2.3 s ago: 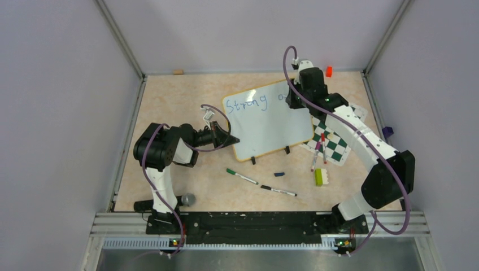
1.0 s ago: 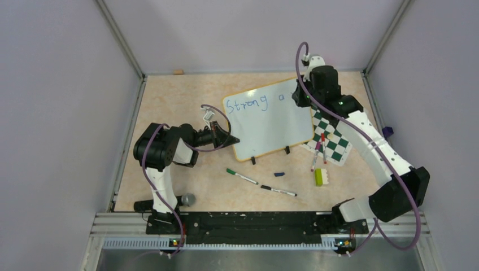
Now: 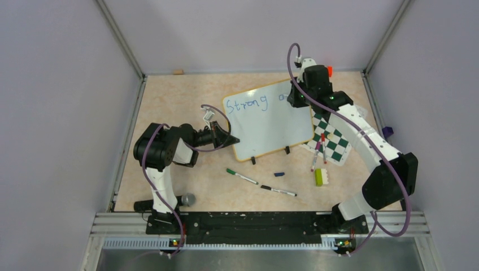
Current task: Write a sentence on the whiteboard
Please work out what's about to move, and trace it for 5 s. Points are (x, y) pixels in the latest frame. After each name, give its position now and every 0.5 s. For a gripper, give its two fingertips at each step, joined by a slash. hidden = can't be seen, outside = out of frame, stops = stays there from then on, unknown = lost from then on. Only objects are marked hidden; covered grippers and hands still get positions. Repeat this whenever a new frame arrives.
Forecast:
robot's right gripper: (290, 98)/(291, 98) (290, 99)/(291, 99) (290, 102)/(291, 102) (291, 104)/(292, 104) (294, 98)/(295, 98) (293, 96)/(294, 96) (294, 96)/(295, 96) (296, 95)/(298, 95) (295, 89)/(296, 89) (294, 90)/(295, 90) (294, 97)/(296, 97)

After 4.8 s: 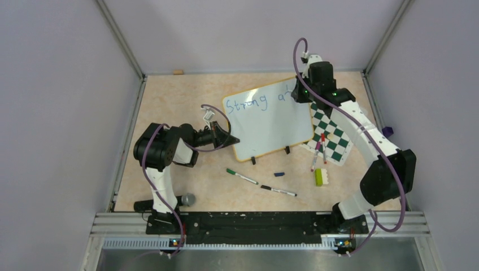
white marker with blue ink: (297, 94) (298, 98) (299, 99) (300, 99) (302, 103) (304, 107) (302, 116) (296, 108) (290, 82) (278, 90) (266, 108)
robot's right gripper: (294, 94)/(295, 94) (295, 99)/(296, 99) (296, 102)/(297, 102) (298, 98)/(299, 98) (307, 92)/(308, 92) (304, 107)/(305, 107) (298, 121)/(300, 121) (295, 117)/(296, 117) (288, 74)/(290, 74) (275, 101)/(277, 101) (261, 108)/(262, 108)

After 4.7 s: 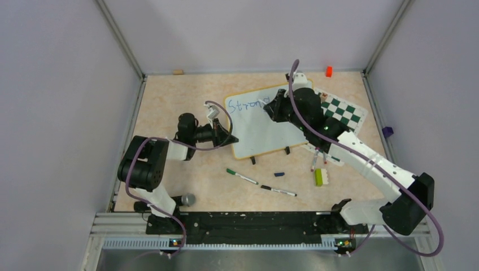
white marker with blue ink: (268, 107) (264, 109) (277, 107) (280, 108) (273, 112) (263, 118) (254, 122) (249, 122) (250, 122) (254, 125) (257, 125)
robot's left gripper: (238, 139)/(238, 139) (240, 139)/(240, 139) (241, 138)/(241, 138) (245, 137)/(245, 137) stops
robot's right gripper: (266, 106)/(267, 106) (261, 108)/(262, 108) (280, 106)/(282, 106) (282, 108)/(283, 108) (271, 110)/(272, 110) (260, 118)/(261, 117) (251, 122)/(252, 122) (245, 122)/(246, 121) (247, 121)/(248, 121) (254, 130)/(255, 129) (255, 124)/(256, 124)

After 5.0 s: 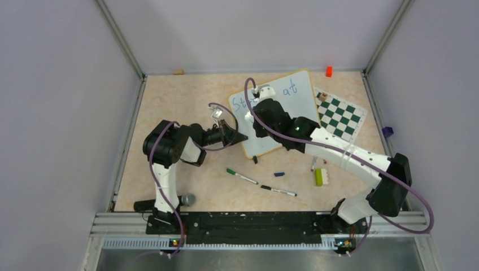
white marker with blue ink: (257, 125) (254, 125) (249, 122) (248, 123) (249, 125) (250, 128) (251, 130) (252, 130) (254, 130) (257, 131) (262, 133)
robot's right gripper: (255, 125)/(256, 125) (252, 126)/(254, 126) (248, 125)/(249, 125) (248, 126)/(249, 125) (252, 135)/(253, 135) (252, 137)/(253, 136) (251, 133)/(252, 132) (251, 130)/(252, 129) (253, 129)/(254, 129) (258, 136)/(259, 135) (262, 130)/(263, 130)

